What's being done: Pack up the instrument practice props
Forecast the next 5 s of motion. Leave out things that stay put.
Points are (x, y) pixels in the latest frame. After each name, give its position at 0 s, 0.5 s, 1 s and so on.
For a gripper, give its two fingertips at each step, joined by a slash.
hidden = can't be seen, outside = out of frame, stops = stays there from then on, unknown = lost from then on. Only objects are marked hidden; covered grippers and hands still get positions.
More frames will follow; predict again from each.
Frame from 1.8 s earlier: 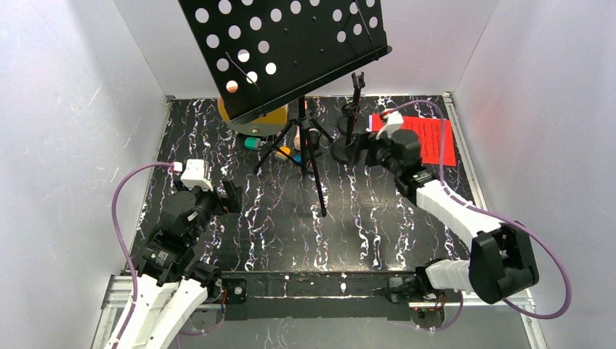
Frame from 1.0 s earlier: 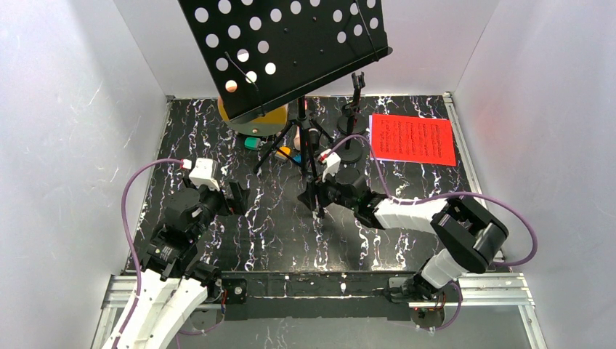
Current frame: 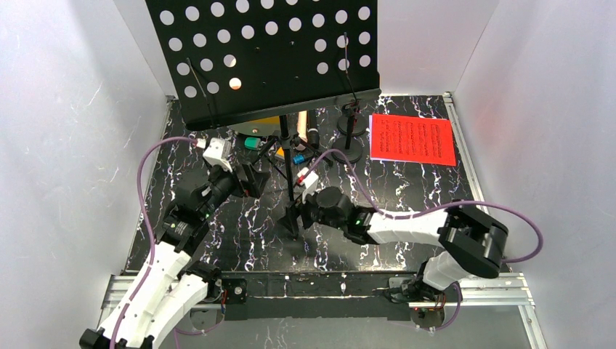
left gripper: (251, 165)/(269, 174) (269, 136)/(287, 148) (272, 129)/(293, 140) (266, 128)/(287, 142) (265, 128)/(286, 141) (271, 125)/(288, 137) (284, 119)/(293, 128) stops
right gripper: (288, 206)/(279, 225) (328, 160)/(314, 178) (351, 148)/(337, 162) (345, 145)/(331, 160) (345, 132)/(331, 147) (341, 132)/(327, 145) (319, 138)/(306, 148) (306, 138)/(295, 147) (298, 139)/(291, 145) stops

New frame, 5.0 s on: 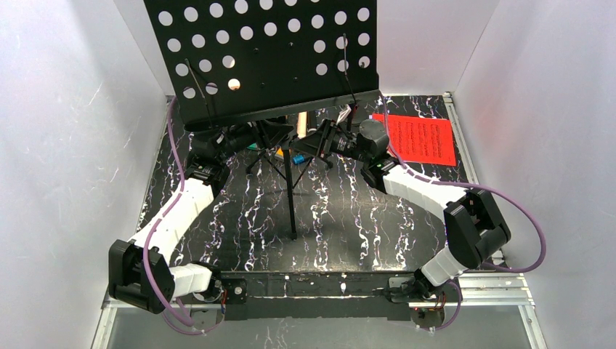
right gripper: (297, 140)/(292, 146) (299, 144)/(295, 148) (299, 141)/(297, 148) (297, 139)/(294, 147) (297, 136)/(294, 146) (295, 135)/(292, 144) (293, 133)/(290, 142) (295, 134)/(288, 137) (297, 136)/(288, 139) (303, 136)/(291, 143) (310, 142)/(299, 161)

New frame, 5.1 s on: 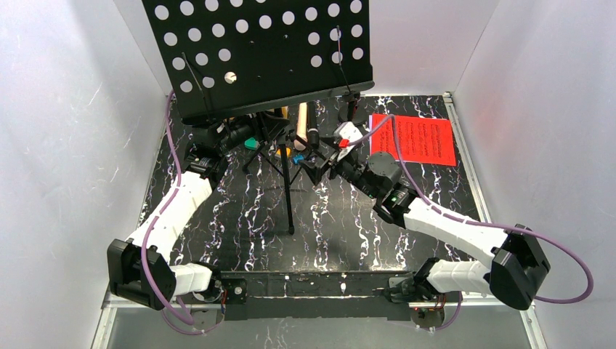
right gripper: (311, 143)/(300, 164) (306, 137)/(296, 147) (298, 130)/(292, 135) (295, 130)/(290, 136) (294, 130)/(289, 136) (293, 131)/(288, 137) (292, 133)/(288, 140) (294, 134)/(290, 140) (295, 132)/(288, 138) (298, 131)/(288, 151) (302, 134)/(290, 145)

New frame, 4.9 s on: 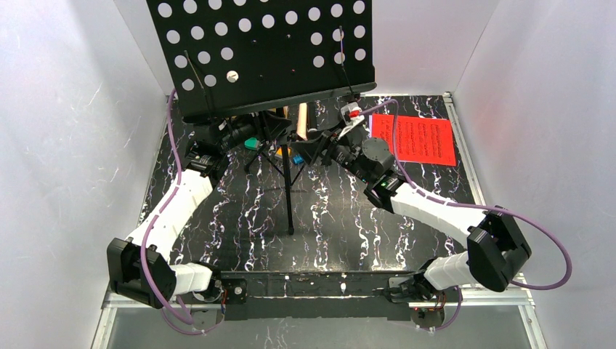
right gripper: (302, 134)/(290, 146) (297, 136)/(290, 143) (294, 134)/(288, 140) (292, 131)/(288, 139) (295, 135)/(286, 144) (301, 138)/(290, 154) (298, 135)/(288, 146) (294, 133)/(286, 140) (291, 130)/(286, 136) (288, 128)/(284, 136) (292, 132)/(284, 140)

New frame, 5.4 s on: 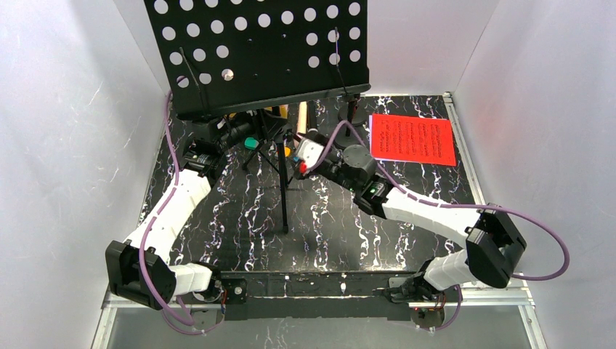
right gripper: (298, 133)/(289, 157) (300, 134)/(288, 146) (294, 132)/(286, 139) (290, 130)/(285, 136) (290, 132)/(284, 136) (293, 132)/(283, 137) (301, 131)/(286, 148) (298, 132)/(286, 143) (291, 134)/(284, 141) stops

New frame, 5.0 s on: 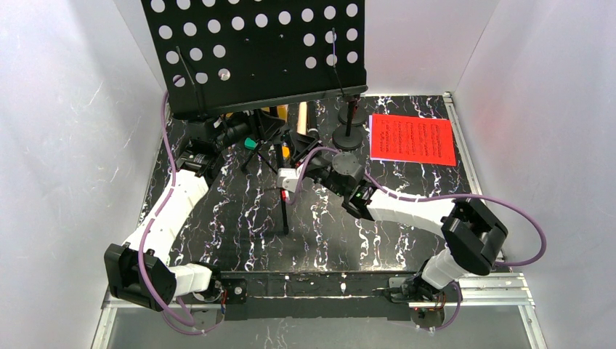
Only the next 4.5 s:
left gripper: (276, 114)/(285, 121) (276, 114)/(285, 121) (276, 114)/(285, 121) (276, 114)/(285, 121) (276, 114)/(285, 121) (277, 115)/(286, 122) (281, 118)/(289, 127) (286, 123)/(295, 132) (276, 118)/(290, 130) (257, 104)/(274, 119)
right gripper: (292, 132)/(284, 136) (301, 126)/(286, 142) (308, 139)/(296, 165) (298, 161)/(287, 177) (291, 170)/(281, 179) (289, 173)/(281, 180) (292, 176)/(285, 182) (297, 178)/(290, 184) stops

